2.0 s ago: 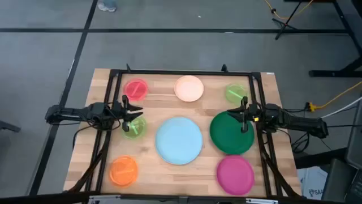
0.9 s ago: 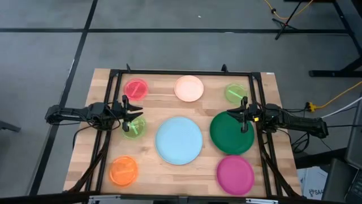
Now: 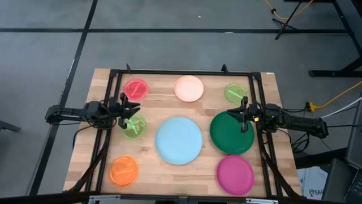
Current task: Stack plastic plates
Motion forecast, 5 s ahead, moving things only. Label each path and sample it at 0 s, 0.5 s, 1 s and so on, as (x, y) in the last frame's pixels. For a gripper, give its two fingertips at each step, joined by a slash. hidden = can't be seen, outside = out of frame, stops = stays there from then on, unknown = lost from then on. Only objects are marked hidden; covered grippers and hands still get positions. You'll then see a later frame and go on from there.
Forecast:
dark green plate: (232, 133) (232, 133) (232, 133) (232, 133) (232, 133) (232, 133) (232, 133) (232, 133) (232, 133) (230, 133) (222, 133)
robot's left gripper: (140, 104)/(140, 108) (141, 101)/(141, 104) (147, 100)/(148, 104) (156, 104)/(157, 108) (161, 106)/(162, 109) stops
robot's right gripper: (227, 113)/(227, 111) (228, 105)/(229, 103) (225, 105)/(226, 103) (217, 107)/(218, 106) (212, 113)/(213, 109) (214, 118)/(215, 110) (221, 116)/(223, 109) (223, 115)/(225, 108) (223, 116)/(224, 109) (223, 115)/(224, 112) (223, 113)/(223, 112)

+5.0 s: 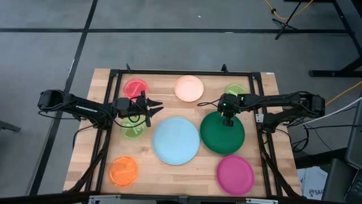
dark green plate: (222, 133) (216, 130) (208, 129) (196, 130) (186, 135) (180, 140) stops
robot's right gripper: (223, 113)/(223, 112) (221, 107)/(221, 107) (212, 108)/(212, 108) (202, 108)/(202, 108) (190, 117)/(190, 117) (186, 119)/(186, 119) (185, 120)/(185, 117) (194, 111)/(194, 107) (201, 113)/(202, 108) (219, 138)/(218, 133) (231, 155)/(231, 150)

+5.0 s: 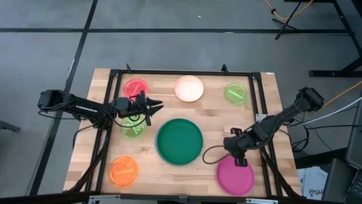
magenta plate: (235, 175) (235, 175) (235, 175) (231, 173) (224, 171) (210, 159) (194, 141) (183, 138) (184, 142) stops
robot's right gripper: (231, 155)/(231, 150) (231, 157)/(231, 152) (230, 159)/(230, 155) (230, 157)/(230, 157) (225, 153)/(225, 153) (212, 139)/(212, 139) (199, 124)/(199, 124) (190, 121)/(190, 121) (189, 126)/(189, 126) (190, 127)/(190, 123) (199, 109)/(200, 104)

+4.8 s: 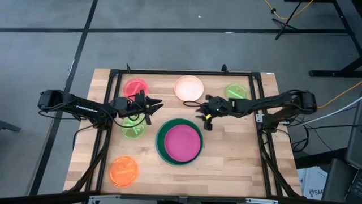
pale peach plate: (189, 88) (189, 88) (189, 88) (189, 88) (189, 88) (192, 87) (187, 95) (180, 135) (180, 138) (180, 141) (180, 142)
robot's right gripper: (196, 116)/(196, 111) (200, 106)/(200, 101) (198, 103)/(198, 98) (194, 102)/(194, 98) (192, 102)/(192, 98) (192, 100)/(192, 100) (189, 110)/(189, 110) (190, 147)/(190, 147) (190, 152)/(190, 152) (193, 151)/(190, 146) (208, 130)/(207, 124)

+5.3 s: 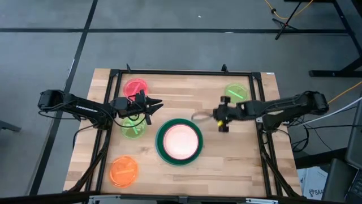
small translucent green plate: (236, 93) (236, 93) (236, 93) (235, 93) (235, 92) (220, 100) (205, 107) (188, 127) (183, 136) (181, 141) (181, 141)
robot's right gripper: (214, 117)/(215, 111) (224, 99)/(227, 95) (223, 99)/(226, 95) (225, 98)/(228, 95) (227, 97)/(228, 96) (223, 99)/(223, 99) (208, 110)/(208, 110) (196, 134)/(196, 134) (193, 148)/(193, 148) (189, 150)/(189, 150) (196, 149)/(194, 144)

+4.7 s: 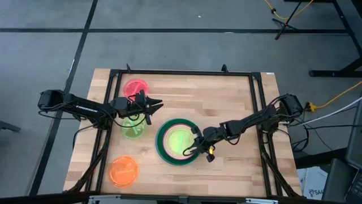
robot's left gripper: (162, 101)/(163, 104) (163, 102)/(164, 106) (163, 101)/(165, 104) (161, 105)/(162, 109) (153, 102)/(154, 105) (145, 98)/(147, 101) (142, 96)/(144, 99) (141, 94)/(143, 98) stops
robot's right gripper: (190, 151)/(189, 149) (206, 149)/(204, 144) (214, 135)/(213, 130) stops

